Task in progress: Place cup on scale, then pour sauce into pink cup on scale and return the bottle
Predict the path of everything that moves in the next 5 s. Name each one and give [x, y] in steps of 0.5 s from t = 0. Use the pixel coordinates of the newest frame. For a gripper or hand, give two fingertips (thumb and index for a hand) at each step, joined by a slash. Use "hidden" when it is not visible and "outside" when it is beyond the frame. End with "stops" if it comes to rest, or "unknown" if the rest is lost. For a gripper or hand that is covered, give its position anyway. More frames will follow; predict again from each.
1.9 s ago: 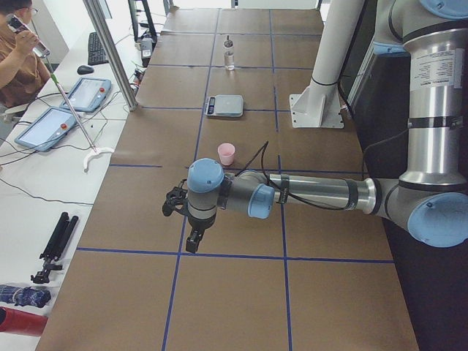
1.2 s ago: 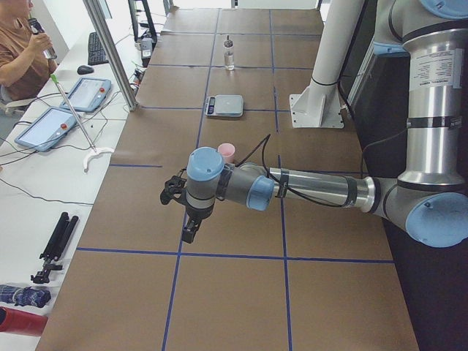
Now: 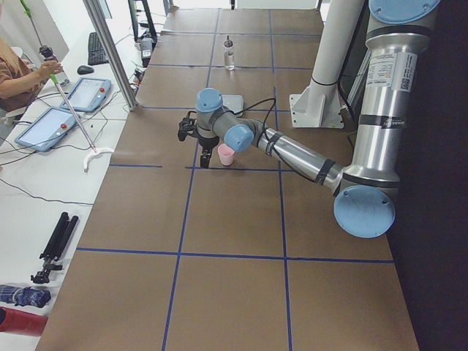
pink cup: [227, 154] [227, 154] [227, 154] [227, 154] [227, 154] [227, 154] [227, 154] [228, 147] [227, 132] [222, 111] [218, 90]
hand on the left: [55, 62]/[61, 66] [48, 63]/[55, 66] [41, 63]/[48, 66] [35, 64]/[42, 67] outside outside outside outside outside outside outside
hand on the right: outside outside outside [34, 67]/[40, 72] outside outside outside outside outside outside [80, 32]/[85, 30]
robot's left gripper: [207, 166]/[212, 148] [220, 158]/[221, 141] [222, 160]/[223, 144] [223, 163]/[224, 147] [224, 165]/[224, 150] [226, 165]/[227, 150] [226, 161]/[227, 155] [228, 153]/[228, 152] [229, 137]/[229, 136] [220, 110]/[220, 110] [222, 94]/[222, 94]

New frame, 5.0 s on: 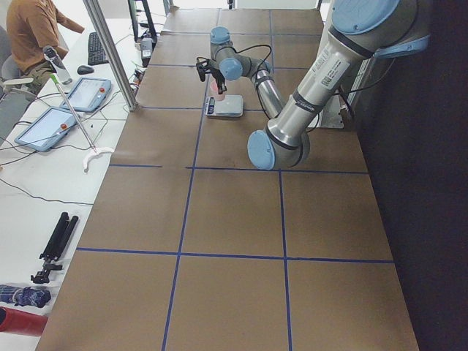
pink cup: [218, 90] [225, 92] [228, 94] [228, 96] [229, 98] [229, 98] [229, 98] [229, 98] [229, 98] hidden hidden
clear water bottle with black cap: [58, 65] [58, 65] [58, 65] [58, 65] [58, 65] [58, 65] [54, 62] [46, 56] [38, 52] [29, 53] [23, 46]
hand on the left: outside outside outside outside [45, 77]/[50, 78] [45, 77]/[50, 78] [44, 71]/[49, 72] [41, 58]/[47, 58] [36, 49]/[45, 49] [29, 51]/[38, 53] outside
hand on the right: [80, 31]/[85, 30] [71, 44]/[75, 42] [55, 44]/[57, 41] [36, 36]/[34, 33] [19, 28]/[13, 25] [16, 22]/[9, 18] [19, 24]/[13, 20] [31, 36]/[26, 34] [38, 44]/[32, 43] [27, 39]/[21, 40] [22, 37]/[16, 35]
robot's left gripper: [222, 94]/[221, 94] [230, 96]/[230, 96] [230, 97]/[230, 96] [230, 98]/[230, 97] [232, 101]/[229, 91] [237, 98]/[233, 85] [239, 102]/[238, 87] [238, 106]/[238, 91] [230, 115]/[233, 100] [225, 123]/[230, 108] [225, 123]/[230, 109]
robot's right gripper: [232, 9]/[230, 5] [232, 9]/[230, 5] [232, 10]/[230, 5] [231, 9]/[230, 5] [231, 9]/[230, 5] [230, 8]/[229, 4] [231, 9]/[229, 3] [235, 16]/[233, 10] [236, 30]/[236, 23] [239, 40]/[240, 33] [243, 47]/[243, 39]

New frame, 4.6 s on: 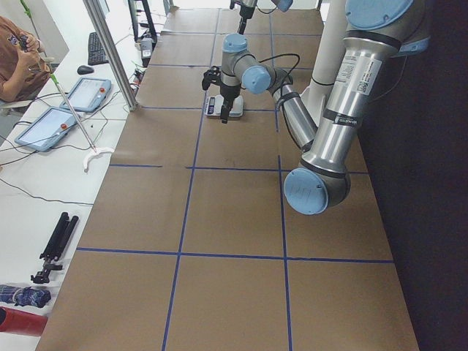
clear water bottle with black cap: [28, 53] [22, 45] [16, 36] [10, 26] [6, 11] [5, 7] [5, 5] [4, 3] [6, 6] [8, 11] [19, 33]
hand on the right: [26, 39]/[19, 39] [22, 36]/[16, 35] [18, 34]/[12, 30] [15, 30]/[9, 24] [11, 18]/[4, 13] [9, 14]/[3, 9] [8, 12]/[2, 7] [6, 9]/[2, 4] [7, 12]/[2, 7] [9, 17]/[3, 11] [21, 37]/[15, 36]
robot's right gripper: [240, 41]/[240, 34] [243, 48]/[243, 39] [240, 51]/[240, 42] [240, 55]/[240, 46] [240, 56]/[240, 47] [238, 54]/[238, 45] [237, 52]/[237, 43] [237, 60]/[237, 51] [237, 60]/[237, 51] stops

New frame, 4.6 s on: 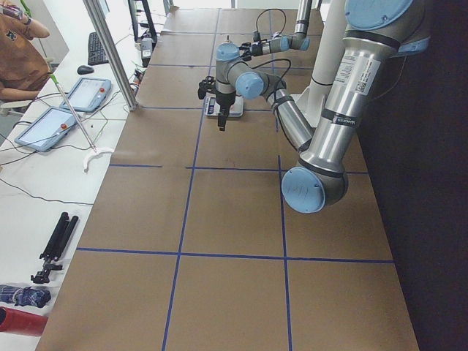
clear water bottle with black cap: [9, 12] [20, 36] [29, 53] hidden hidden hidden hidden hidden hidden hidden hidden
hand on the left: outside outside [17, 40]/[29, 37] [31, 44]/[40, 42] [57, 51]/[64, 53] [61, 53]/[68, 56] [62, 53]/[69, 56] outside outside outside outside
hand on the right: [9, 18]/[3, 12] [23, 40]/[17, 40] [33, 55]/[28, 60] [51, 42]/[49, 45] [82, 16]/[86, 15] [105, 14]/[111, 12] [123, 17]/[129, 15] outside outside outside outside
robot's right gripper: [235, 59]/[236, 50] [233, 58]/[234, 49] [232, 56]/[232, 47] [230, 57]/[231, 48] [229, 58]/[230, 49] [229, 59]/[230, 50] [228, 59]/[229, 50] stops

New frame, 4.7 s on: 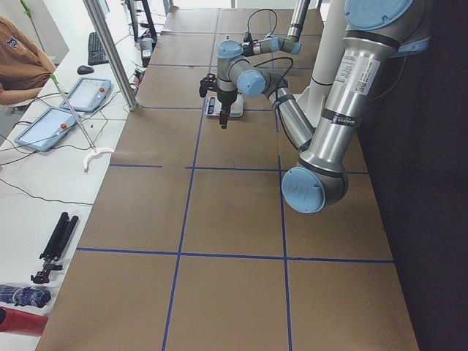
clear glass sauce bottle with spout: [229, 54] [229, 50] [229, 46] [229, 43] [228, 41] hidden hidden hidden hidden hidden hidden
robot's left gripper: [224, 128]/[228, 114] [224, 128]/[228, 114] [224, 128]/[228, 114] [224, 128]/[228, 113] [225, 125]/[229, 110] [218, 125]/[224, 111] [207, 137]/[216, 123] [205, 141]/[215, 128] [204, 144]/[213, 130] [203, 147]/[212, 132] [203, 148]/[212, 134]
robot's right gripper: [226, 58]/[227, 51] [225, 57]/[226, 51] [225, 51]/[225, 45] [225, 49]/[224, 40] [223, 48]/[221, 37] [221, 49]/[220, 38] [222, 57]/[221, 45] [222, 60]/[221, 48] [221, 64]/[221, 51] stops

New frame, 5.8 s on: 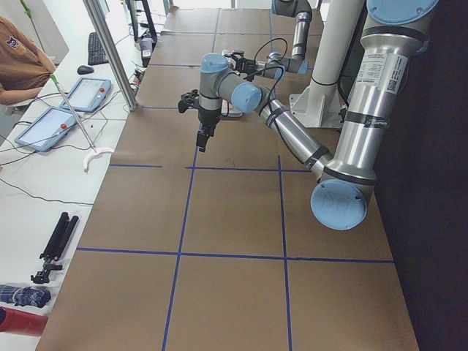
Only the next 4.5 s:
robot's left gripper: [202, 151]/[211, 137] [201, 155]/[209, 141] [198, 159]/[206, 144] [196, 161]/[205, 146] [196, 161]/[205, 146] [195, 161]/[204, 146] [194, 161]/[203, 146] [194, 161]/[203, 146] [193, 160]/[202, 146] [191, 158]/[200, 143]
robot's right gripper: [224, 67]/[225, 56] [224, 66]/[225, 55] [224, 64]/[226, 54] [224, 63]/[226, 53] [224, 63]/[226, 53] [224, 63]/[226, 53] [224, 64]/[226, 53] [224, 69]/[225, 57] [222, 69]/[222, 56] [216, 64]/[216, 53]

